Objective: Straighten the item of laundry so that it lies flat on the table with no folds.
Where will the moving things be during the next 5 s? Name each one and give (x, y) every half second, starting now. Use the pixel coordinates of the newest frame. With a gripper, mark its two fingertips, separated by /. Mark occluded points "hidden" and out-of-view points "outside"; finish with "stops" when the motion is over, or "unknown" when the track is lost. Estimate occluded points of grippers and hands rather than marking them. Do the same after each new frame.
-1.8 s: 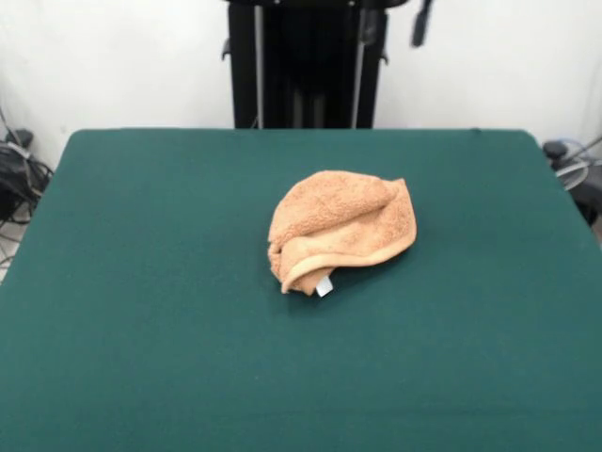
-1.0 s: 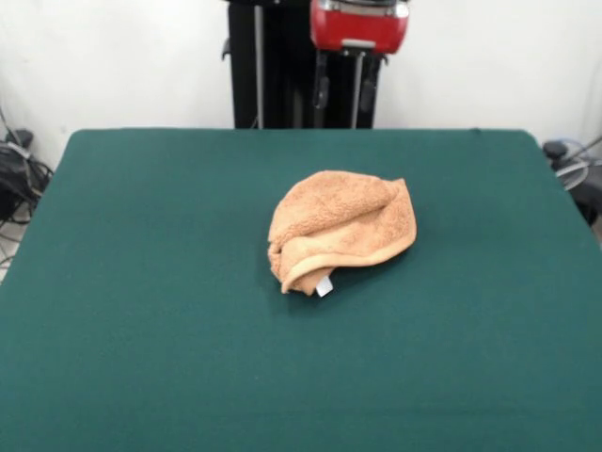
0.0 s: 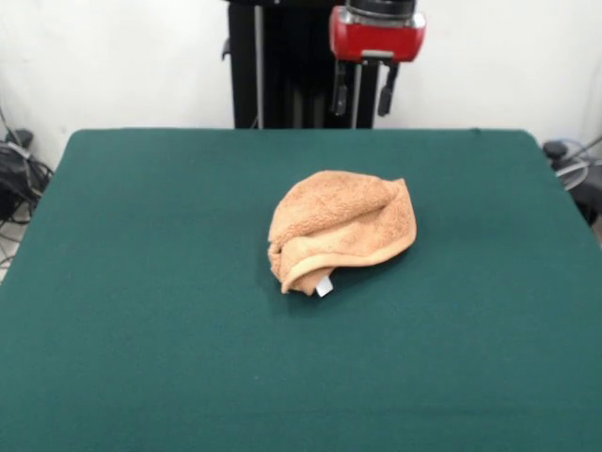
gripper: (379, 113)/(347, 112) (378, 111)/(346, 110) (378, 99)/(346, 99) (368, 94)/(335, 93) (358, 95)/(325, 93) (352, 100)/(319, 99) (358, 124)/(326, 123) (363, 164)/(330, 163) (375, 169)/(344, 169) (385, 170)/(355, 171) (382, 169)/(351, 170)

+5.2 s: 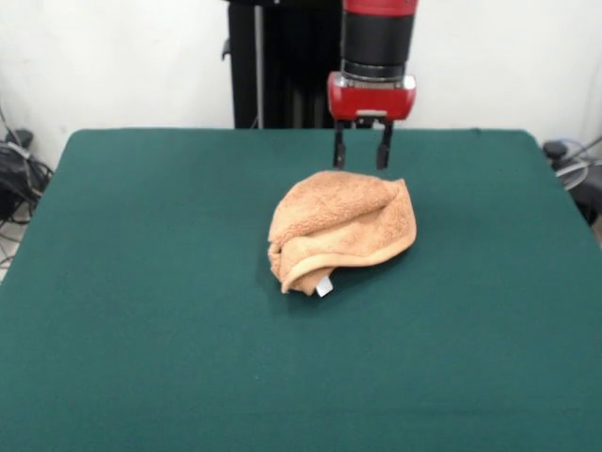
gripper: (378, 165)/(347, 165) (378, 163)/(347, 162) (382, 164)/(352, 163) (378, 138)/(348, 136) (382, 122)/(352, 121) (373, 138)/(342, 137) (364, 163)/(330, 161) (373, 180)/(337, 177) (386, 198)/(351, 196) (384, 206)/(352, 205) (384, 207)/(352, 206)

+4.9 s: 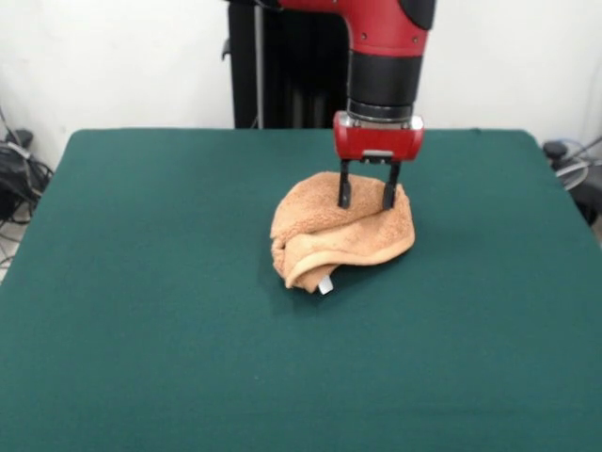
gripper: (384, 207)/(352, 206) (384, 207)/(352, 207) (384, 208)/(353, 207) (385, 209)/(353, 208) (383, 210)/(352, 210) (383, 210)/(352, 210) (367, 210)/(367, 210) (367, 210)/(367, 210) (368, 202)/(368, 202) (365, 191)/(365, 191) (366, 190)/(361, 190)

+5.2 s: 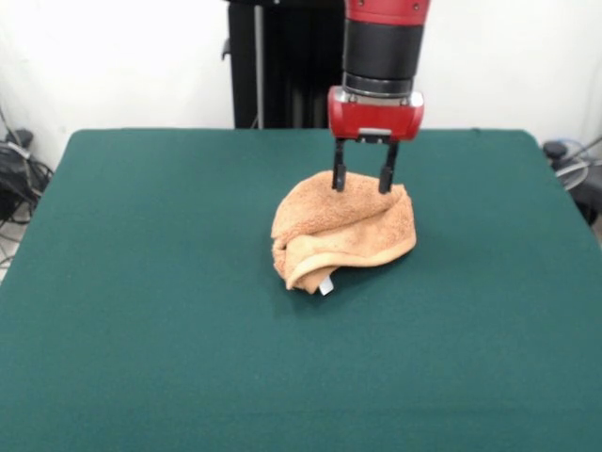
gripper: (378, 191)/(350, 189) (381, 191)/(348, 190) (382, 195)/(349, 194) (383, 197)/(351, 197) (388, 197)/(356, 197) (407, 197)/(375, 197) (421, 197)/(390, 198) (416, 205)/(385, 205) (412, 216)/(381, 216) (411, 218)/(381, 218) (396, 220)/(396, 220)

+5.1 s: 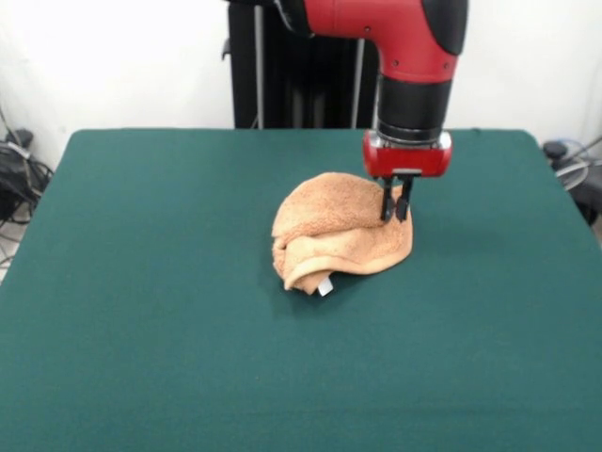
orange towel: (340, 230) (338, 229) (339, 224) (347, 214) (359, 207) (379, 207) (404, 212) (413, 215) (406, 219) (403, 221) (415, 218)
gripper: (396, 220)/(396, 220) (396, 220)/(396, 220) (399, 207)/(399, 207) (403, 171)/(403, 171) (414, 149)/(414, 149) (433, 140)/(433, 140) (474, 138)/(474, 138) (496, 136)/(496, 136) (490, 147)/(490, 147) (479, 153)/(479, 153) (489, 152)/(489, 152)

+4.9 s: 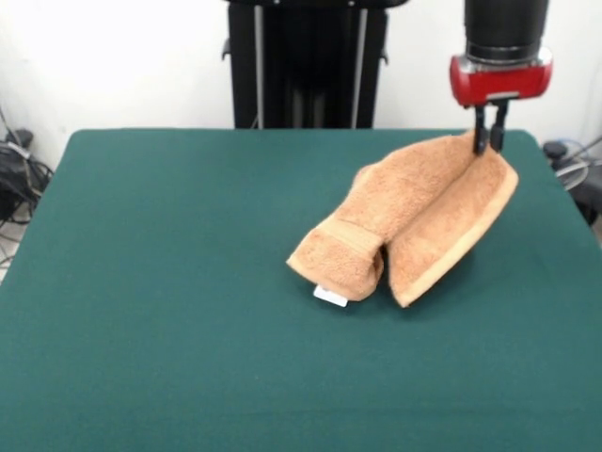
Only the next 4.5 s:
orange towel: (409, 218) (439, 214) (470, 213) (474, 217) (421, 230) (388, 240) stops
gripper: (492, 151)/(492, 151) (520, 146)/(520, 146) (553, 143)/(553, 143) (569, 145)/(569, 145) (508, 174)/(508, 174) (466, 194)/(466, 194) (462, 196)/(462, 196) (462, 199)/(462, 199) (465, 215)/(465, 215) (471, 229)/(471, 229)

